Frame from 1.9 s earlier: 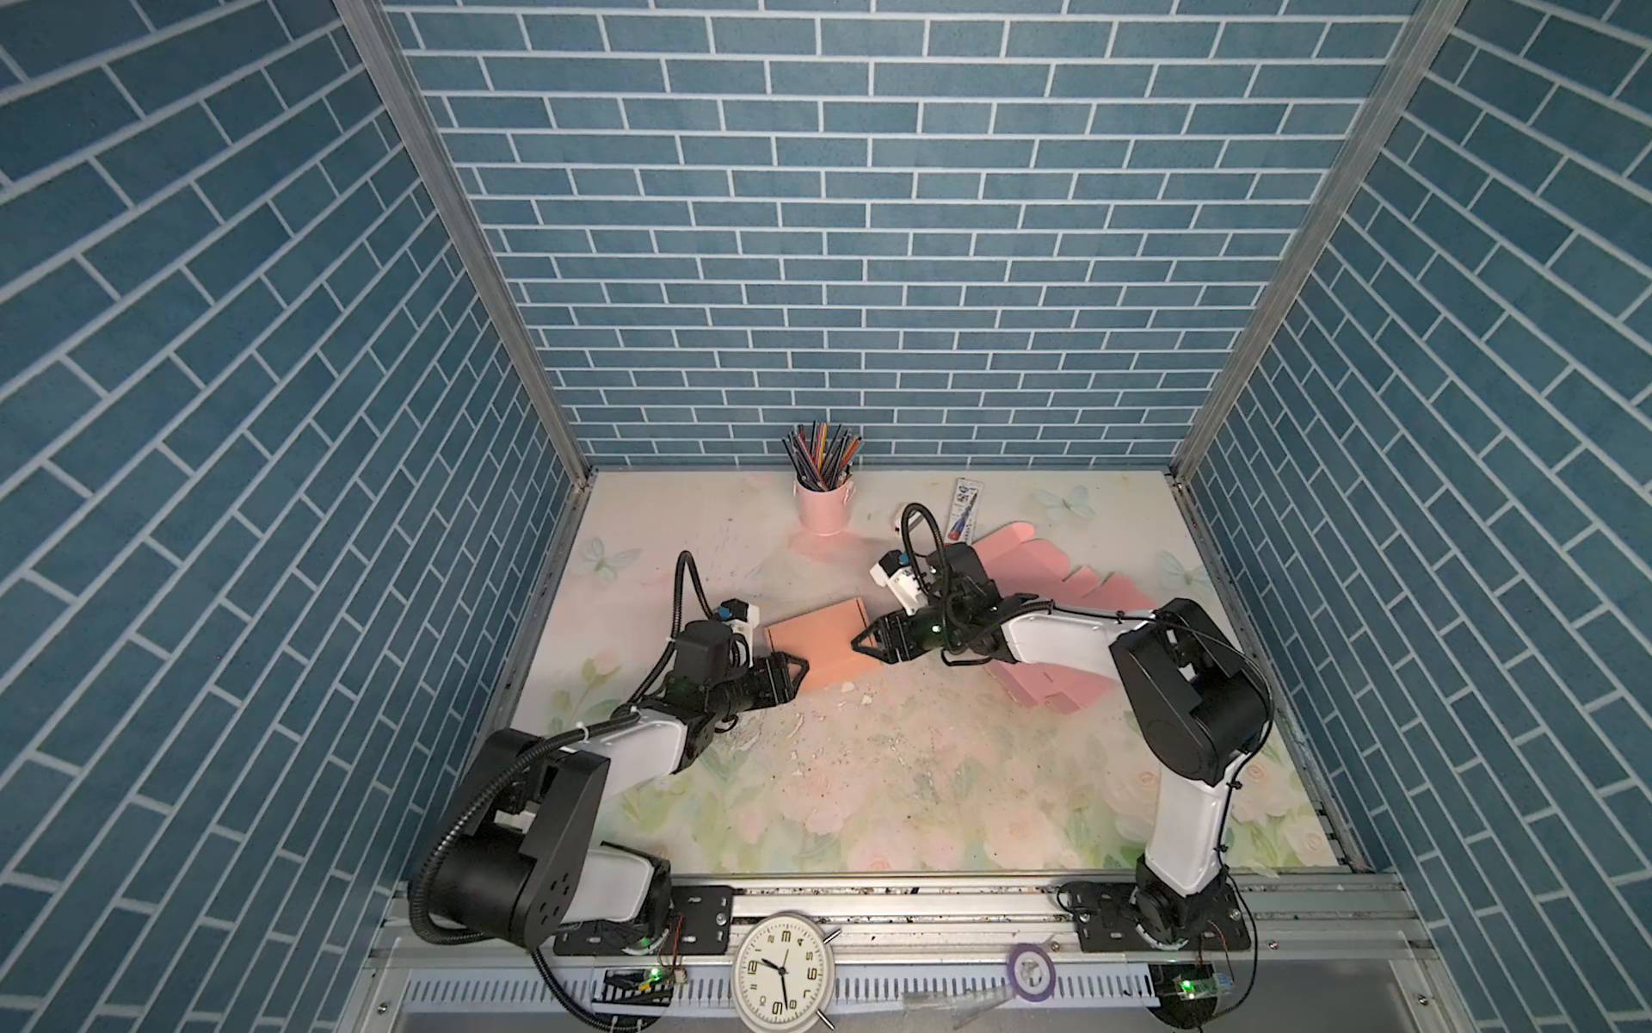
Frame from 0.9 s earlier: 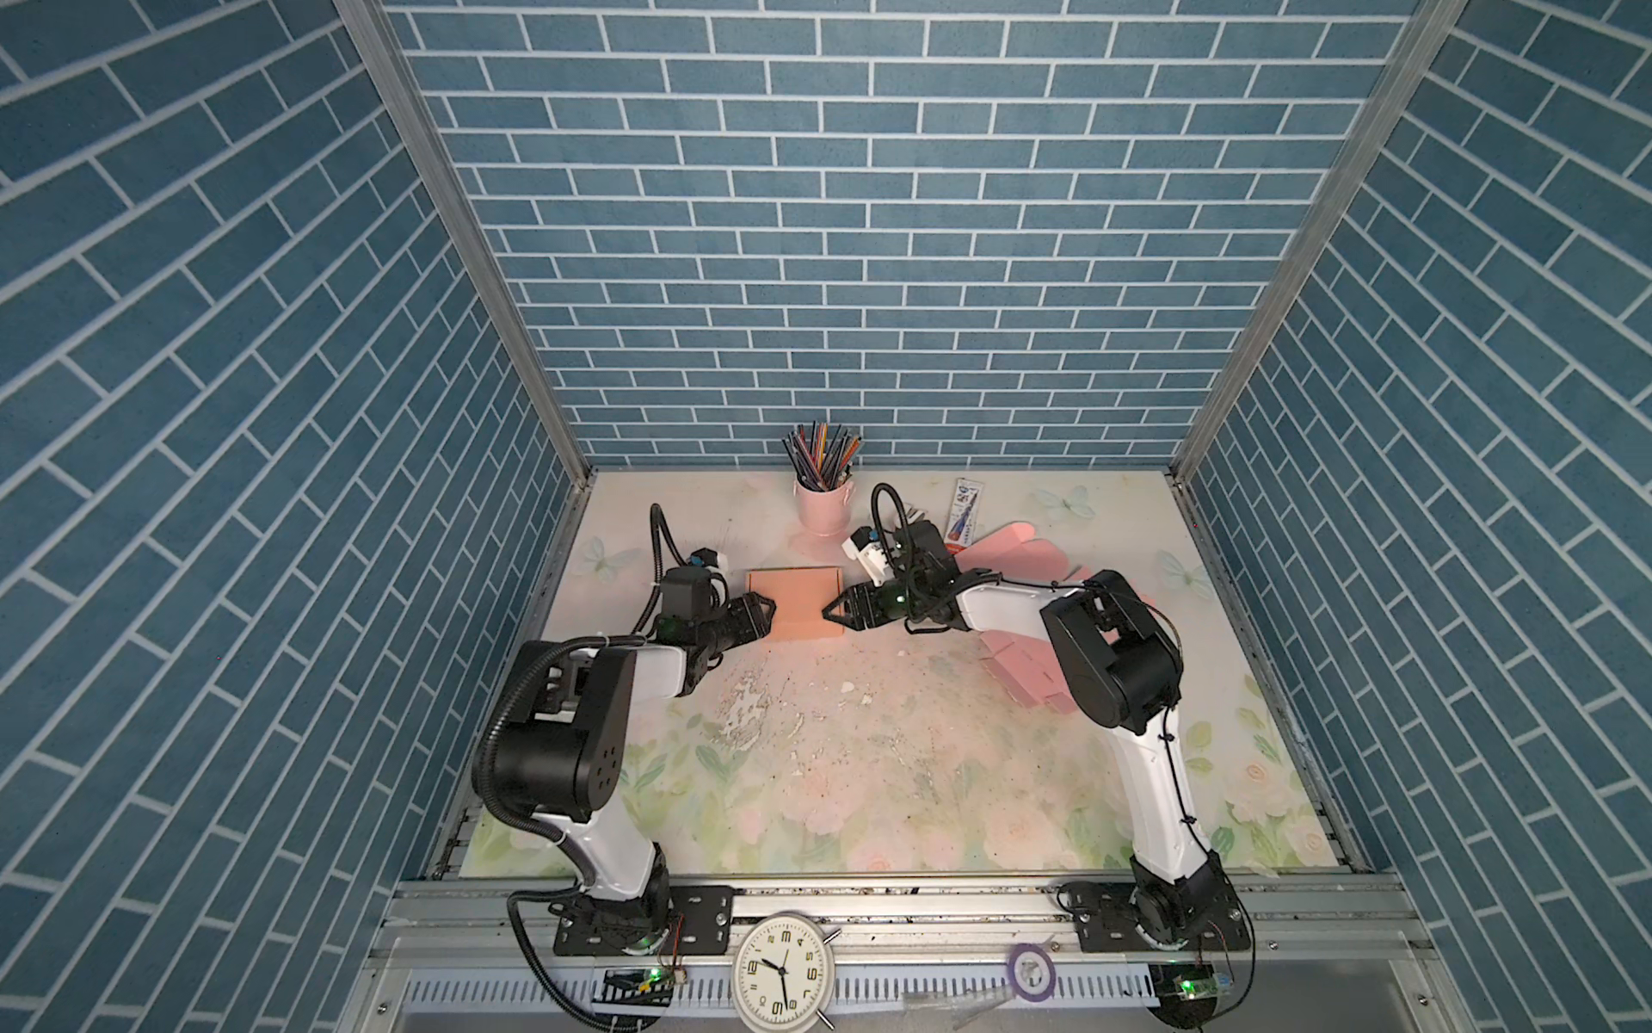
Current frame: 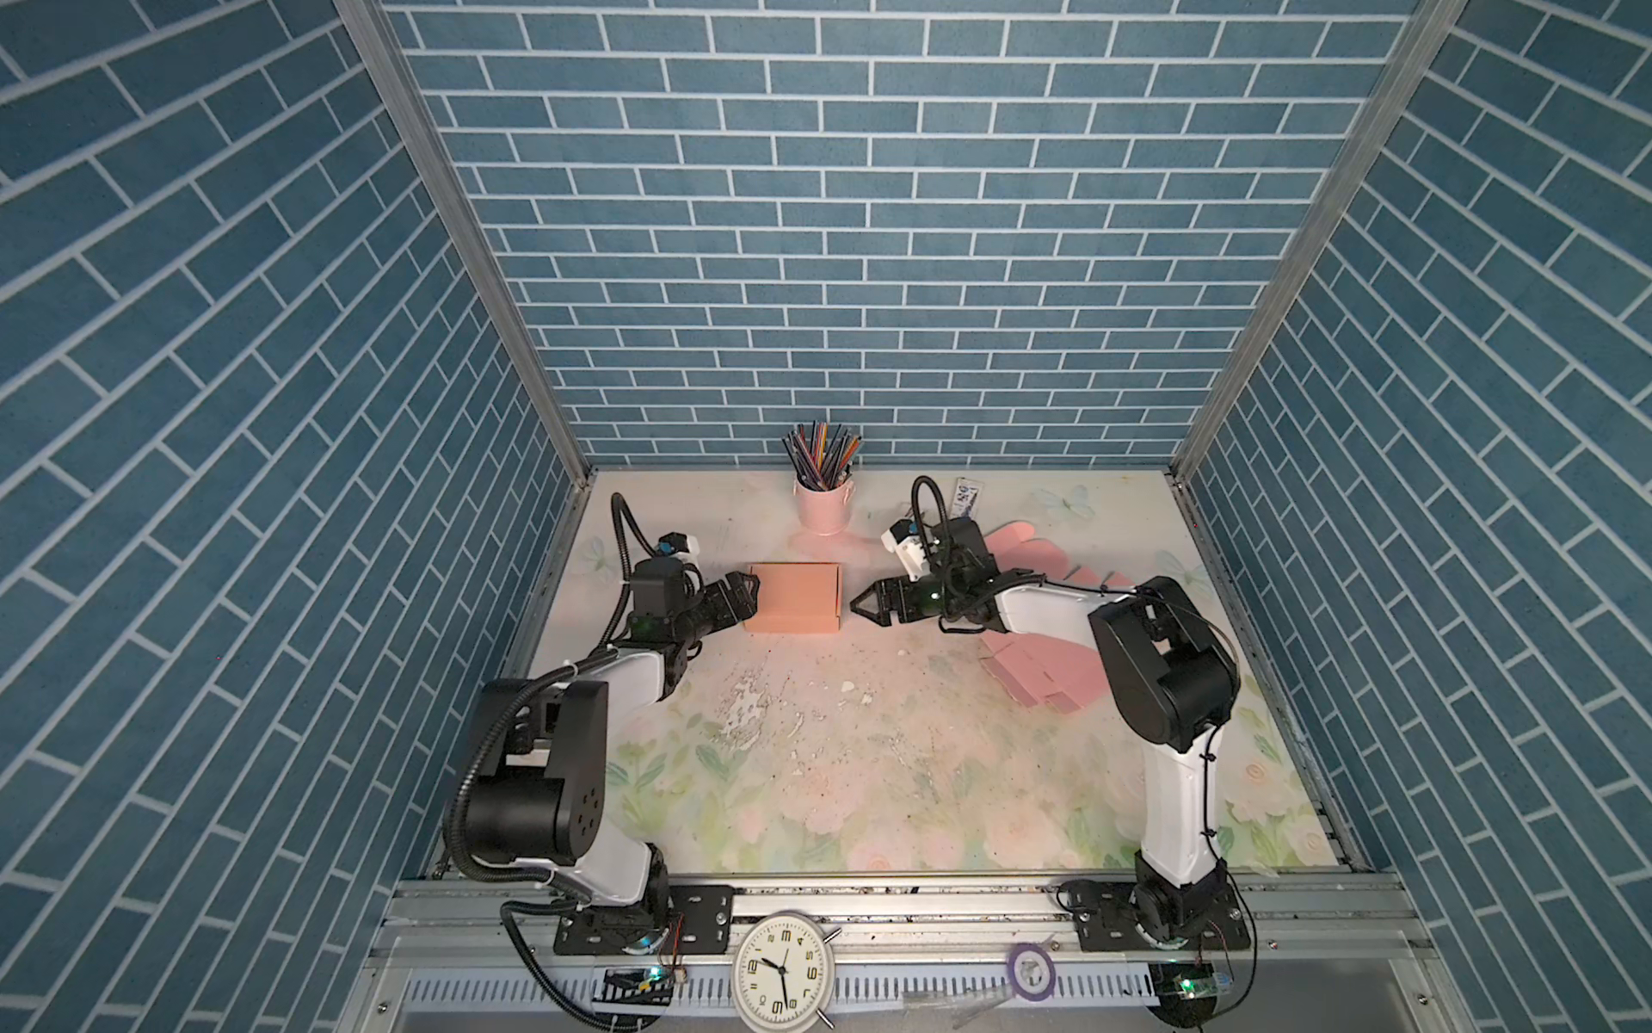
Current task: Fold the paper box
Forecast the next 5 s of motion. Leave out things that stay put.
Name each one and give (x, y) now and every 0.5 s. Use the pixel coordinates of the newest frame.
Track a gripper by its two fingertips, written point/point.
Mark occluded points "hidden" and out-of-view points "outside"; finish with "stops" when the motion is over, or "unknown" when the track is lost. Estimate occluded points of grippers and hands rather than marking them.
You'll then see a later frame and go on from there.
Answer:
pink paper box blank: (1053, 617) (1053, 617) (1053, 617) (1053, 617) (1052, 619) (1049, 622) (1046, 626) (1009, 631) (949, 655) stops
robot's left gripper: (715, 595)/(757, 580) (770, 605)/(815, 602) (838, 669)/(881, 676) (846, 673)/(888, 678) (838, 640)/(877, 639) (815, 622)/(851, 617) (787, 614)/(822, 605) (769, 620)/(804, 611) (773, 613)/(808, 607) (794, 626)/(829, 626) (840, 642)/(875, 651)
robot's right gripper: (850, 607)/(883, 600) (910, 615)/(951, 602) (965, 638)/(1009, 623) (975, 675)/(1010, 658) (986, 681)/(1010, 669) (993, 685)/(1007, 678) (990, 683)/(997, 679) (959, 700)/(964, 695) (911, 734)/(914, 728) (906, 734)/(924, 704) (976, 695)/(1010, 686)

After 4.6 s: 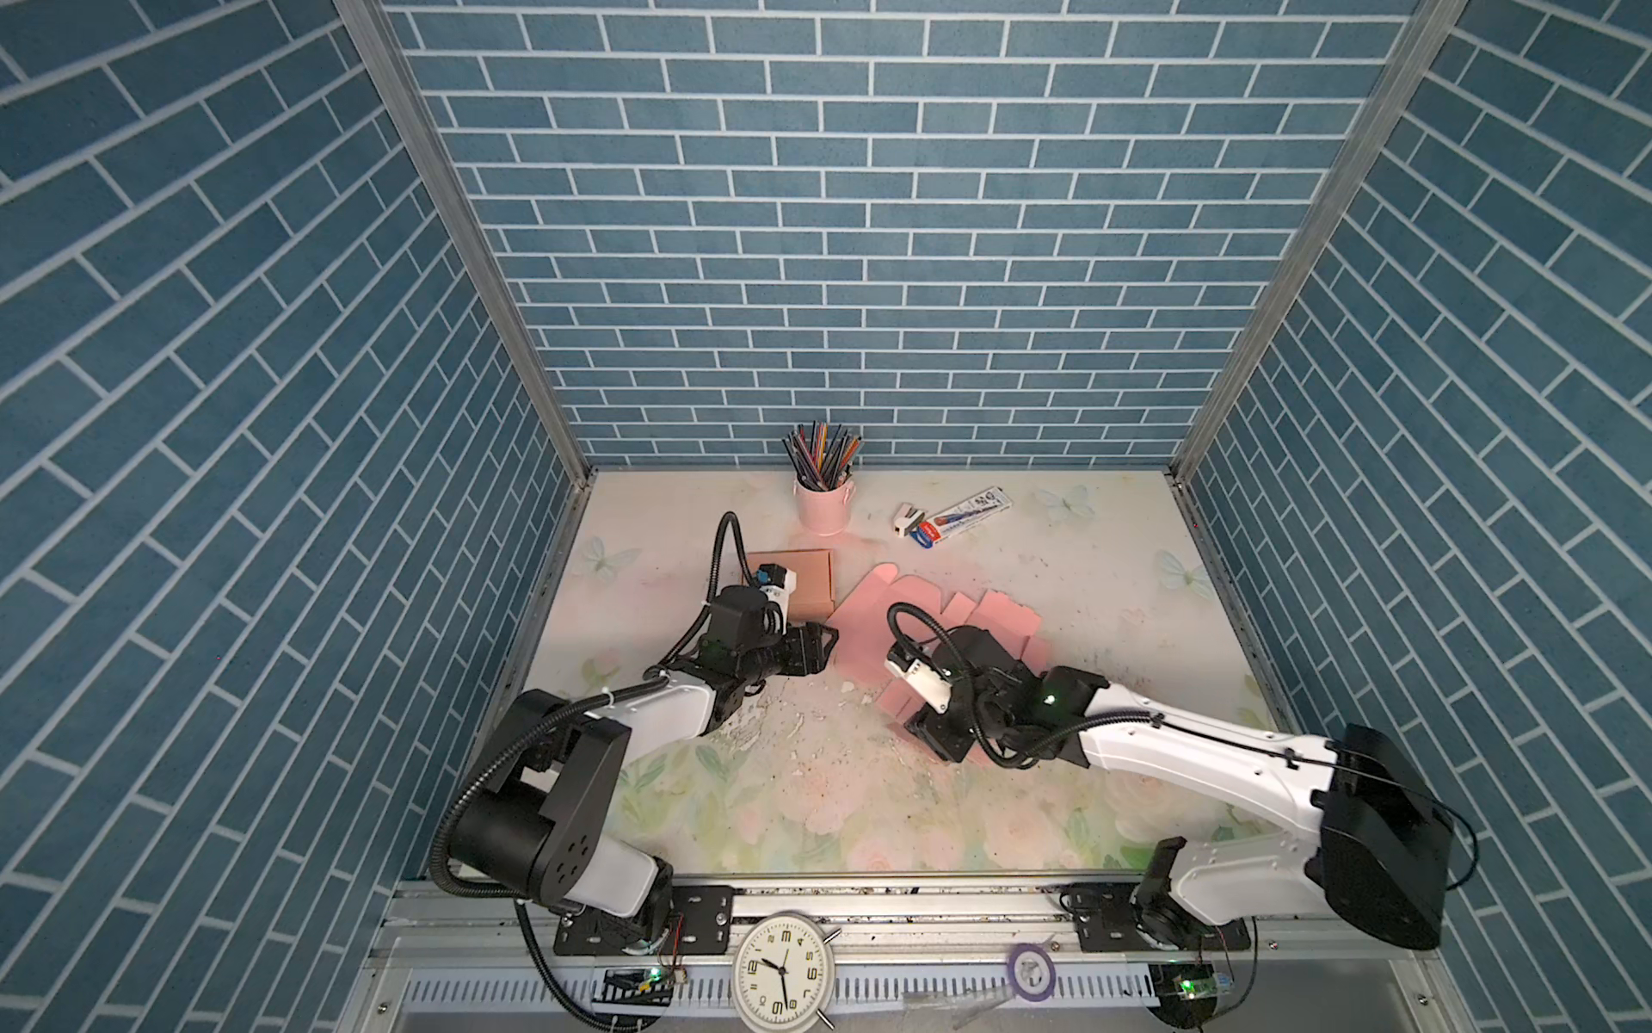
folded orange paper box: (787, 584) (786, 584) (783, 584) (782, 584) (782, 584) (782, 584) (767, 576) (756, 566) (750, 562) (745, 559) (738, 555)
robot's left gripper: (801, 633)/(837, 634) (846, 648)/(880, 658) (866, 676)/(899, 690) (868, 685)/(902, 698) (889, 616)/(924, 627) (861, 585)/(897, 589) (824, 580)/(860, 581) (813, 580)/(849, 580) (812, 580)/(849, 582) (805, 569)/(842, 569) (793, 556)/(830, 555)
robot's right gripper: (910, 724)/(933, 693) (981, 701)/(1015, 695) (1012, 713)/(1047, 724) stops

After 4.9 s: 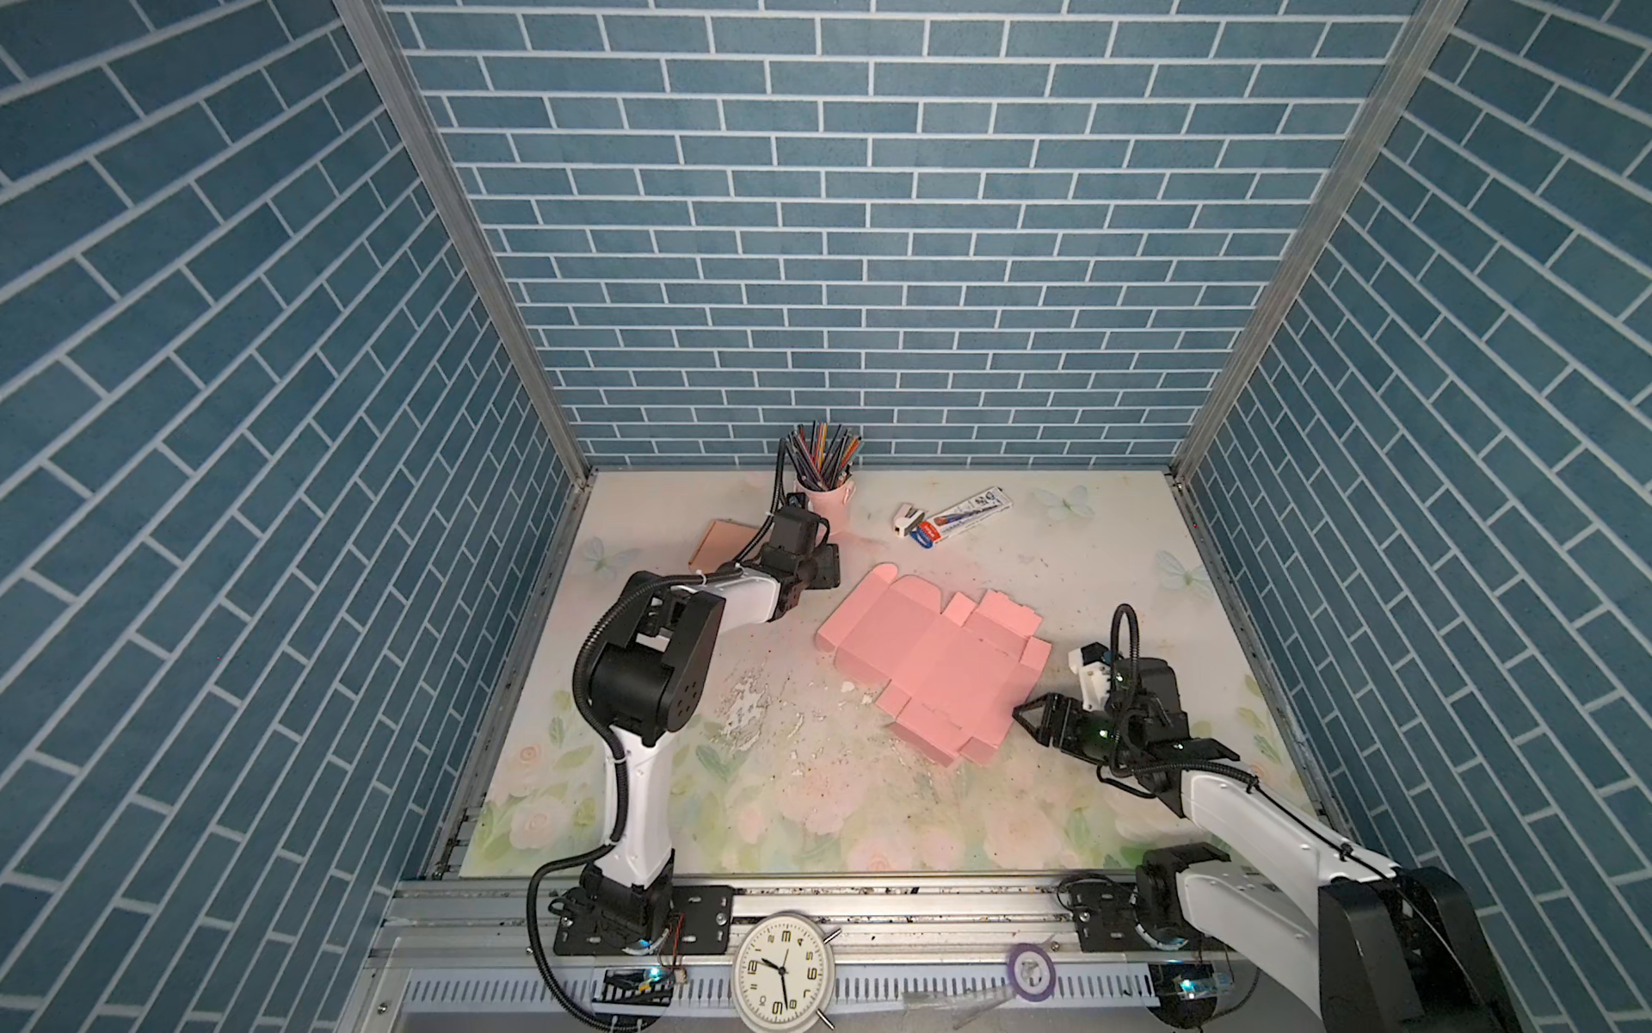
robot's left gripper: (794, 557)/(831, 556) (791, 552)/(828, 551) (832, 588)/(870, 594) (834, 649)/(872, 658) (825, 664)/(863, 673) (816, 666)/(854, 674) (814, 671)/(852, 679) (813, 666)/(851, 675) (812, 686)/(849, 693) (812, 687)/(849, 693) (821, 670)/(857, 679)
robot's right gripper: (1016, 712)/(1045, 725) (1016, 710)/(1045, 722) (1011, 706)/(1035, 716) (1008, 685)/(1024, 691) (1006, 664)/(1017, 667) (993, 658)/(1009, 662) (991, 667)/(994, 669) (1005, 657)/(1006, 657) (1007, 663)/(1009, 663) (1004, 662)/(1006, 663) (1007, 646)/(1008, 646)

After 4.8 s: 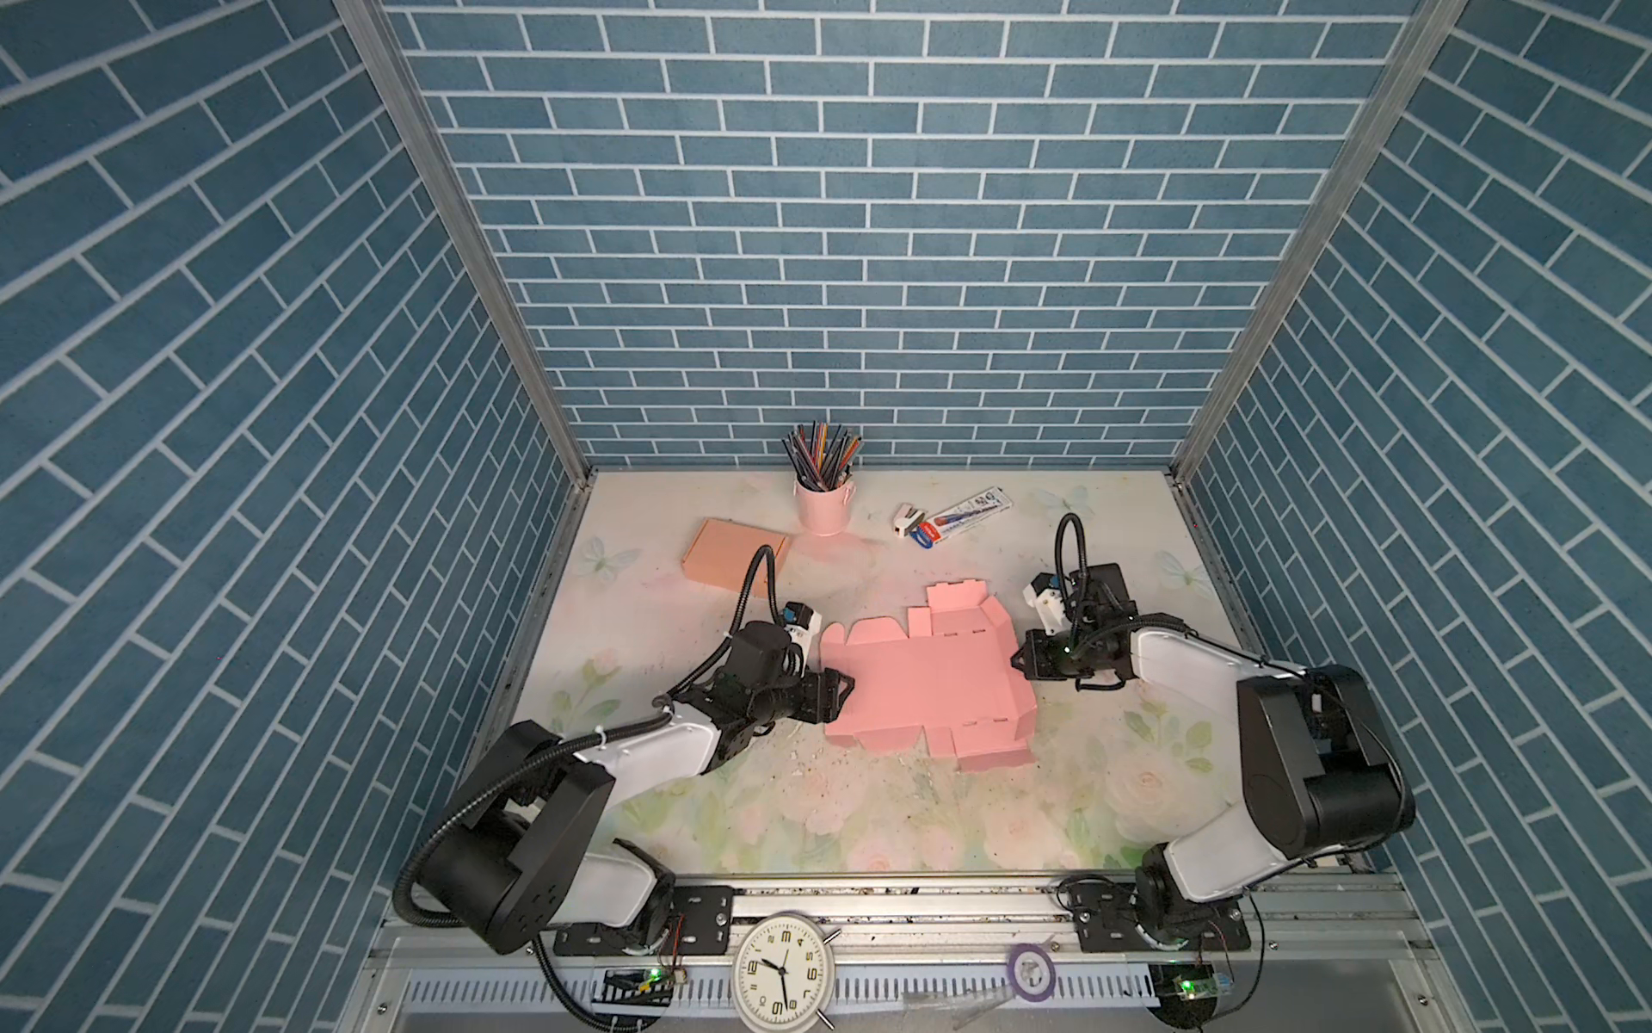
pink paper box blank: (929, 679) (916, 682) (905, 686) (900, 696) (897, 702) (896, 707) (896, 712) (897, 719) stops
robot's left gripper: (816, 676)/(853, 684) (845, 658)/(861, 662) (880, 597)/(880, 597) (900, 570)/(900, 570) (910, 578)/(910, 578) (903, 600)/(903, 600) (905, 624)/(905, 624) (881, 639)/(881, 639) (829, 654)/(845, 656) (834, 668)/(852, 670) (845, 668)/(862, 671)
robot's right gripper: (1012, 663)/(1014, 663) (998, 642)/(1000, 642) (974, 632)/(975, 632) (964, 640)/(965, 639) (960, 642)/(961, 641) (958, 644)/(958, 643) (955, 646)/(956, 645) (947, 654)/(948, 652) stops

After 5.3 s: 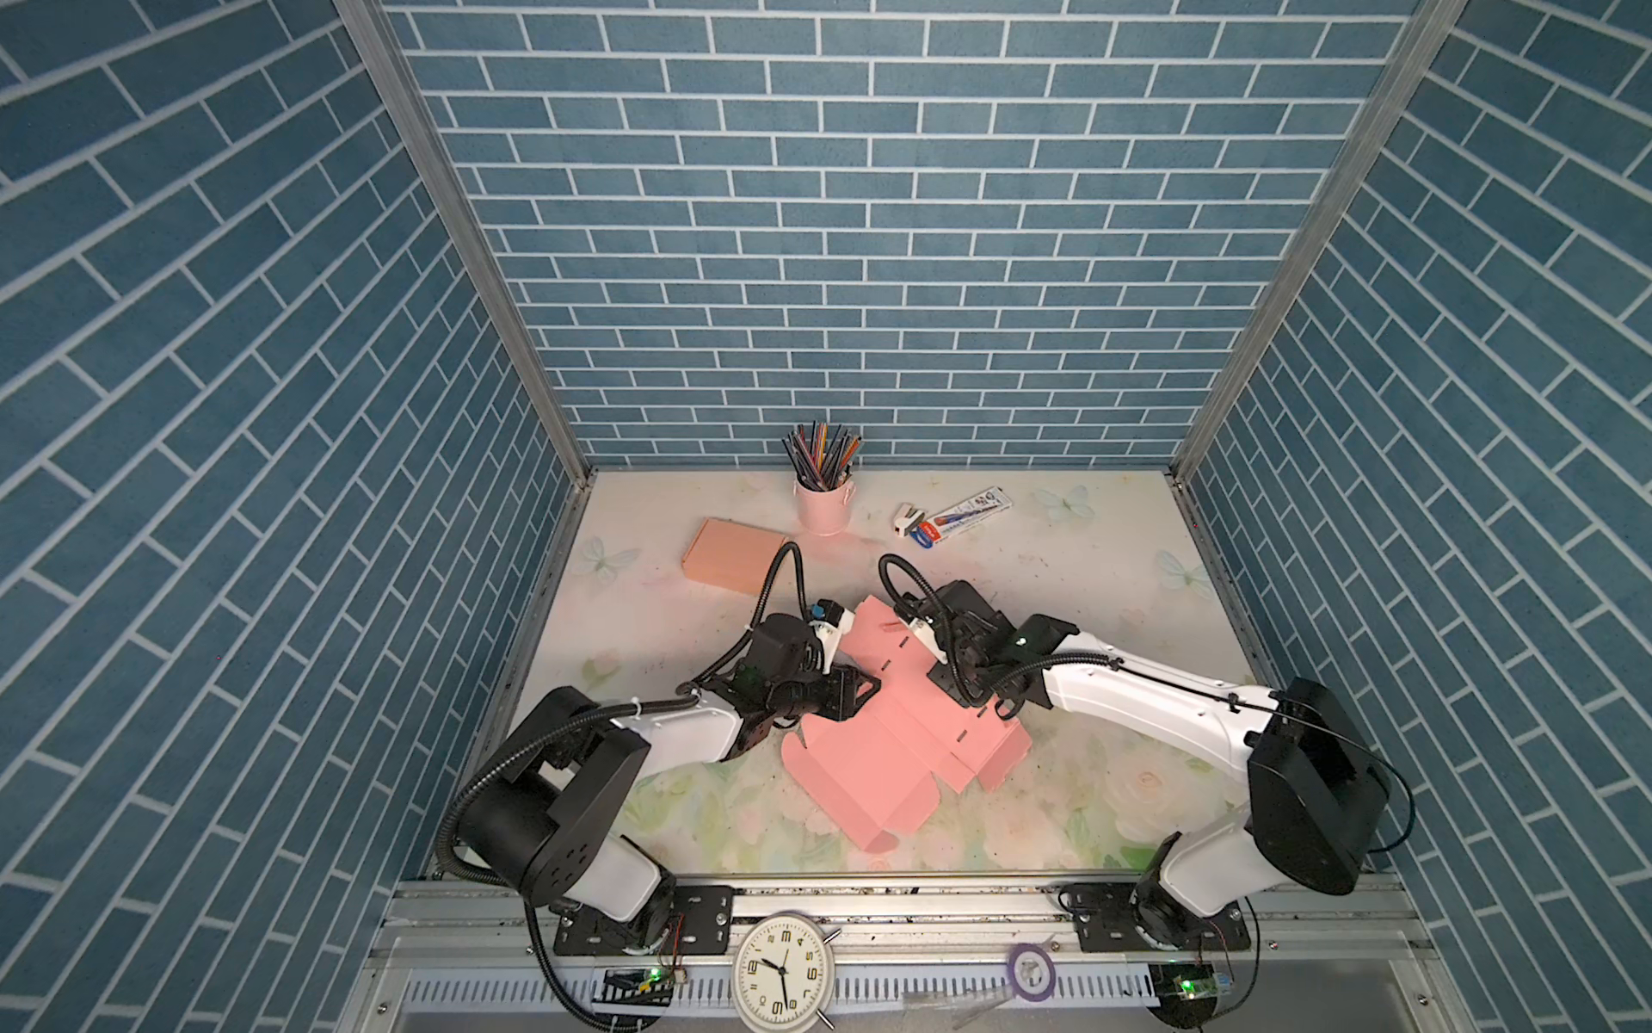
robot's left gripper: (863, 681)/(879, 685) (858, 685)/(873, 688) (799, 635)/(812, 635) (813, 636)/(826, 635) (832, 652)/(845, 653) (835, 686)/(848, 689) (840, 702)/(855, 709) (839, 689)/(859, 699) (852, 689)/(871, 703) stops
robot's right gripper: (950, 657)/(951, 655) (946, 658)/(947, 656) (943, 666)/(944, 665) (932, 652)/(932, 650) (929, 652)/(929, 651) (926, 657)/(926, 656) (921, 666)/(921, 664) (923, 674)/(922, 673) stops

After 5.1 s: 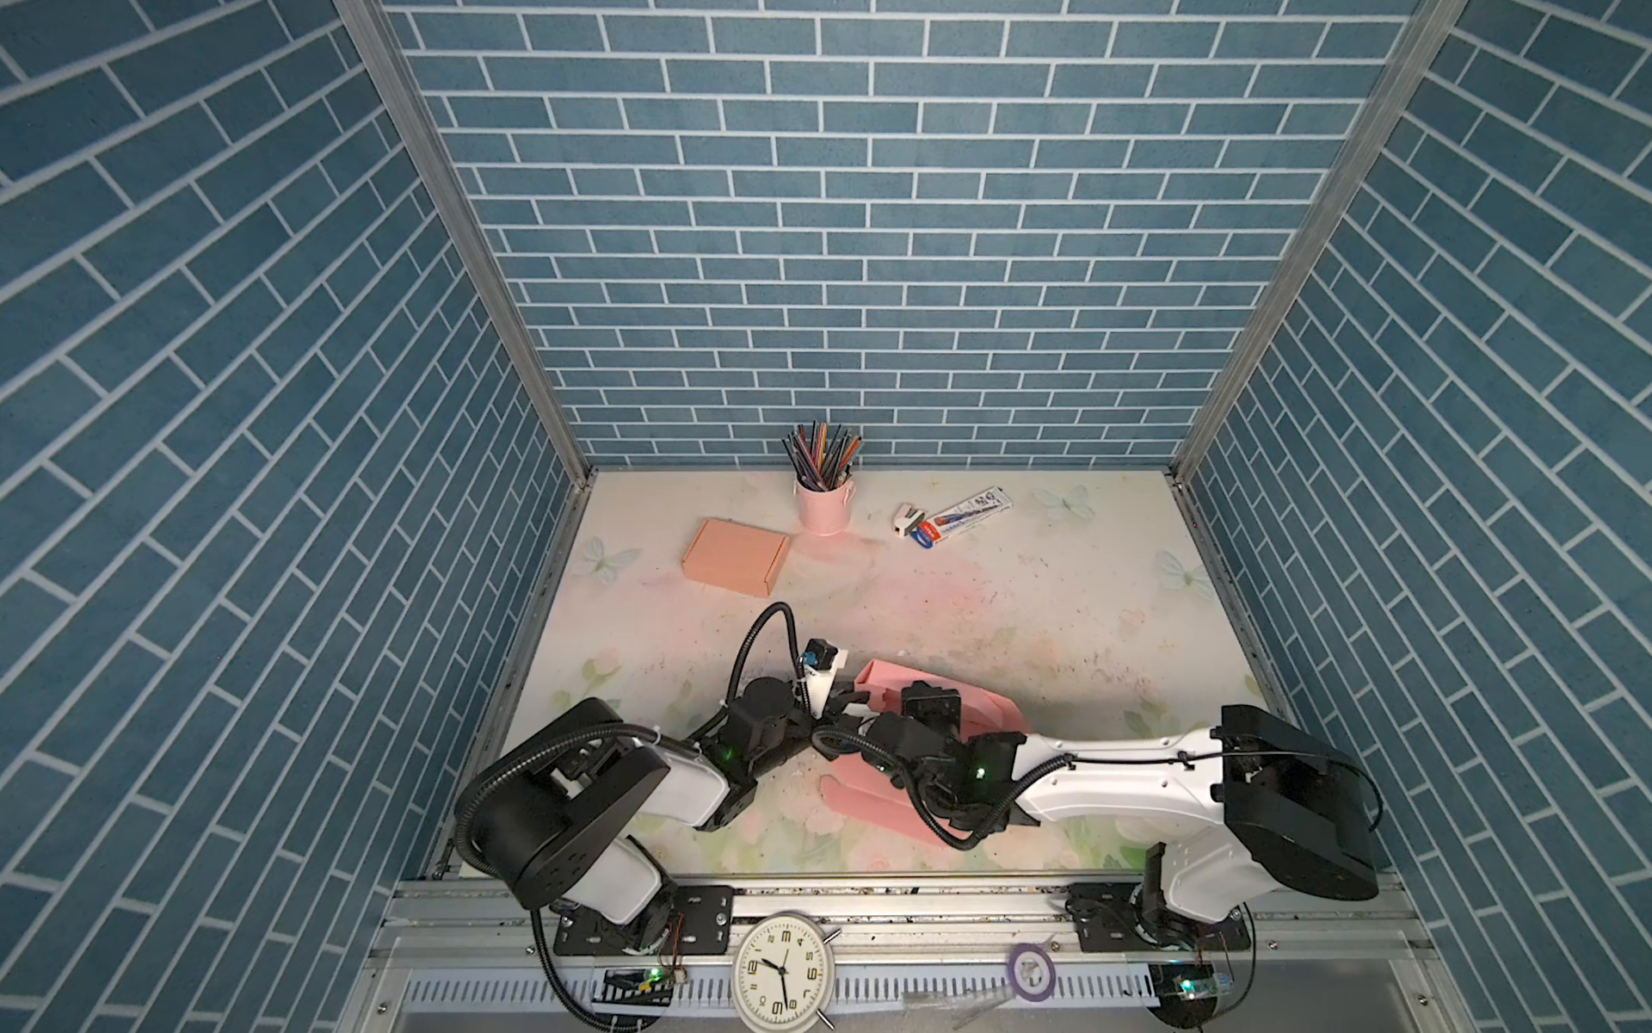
pink paper box blank: (919, 749) (919, 752) (913, 753) (902, 756) (900, 756) (896, 754) (888, 756) (875, 759) (875, 759) (891, 752) (891, 752)
robot's right gripper: (917, 687)/(917, 685) (916, 690)/(916, 688) (899, 706)/(901, 695) (875, 705)/(892, 673) (903, 644)/(928, 630) (880, 671)/(897, 664) (875, 684)/(888, 681) (878, 684)/(892, 683) (881, 682)/(895, 681) stops

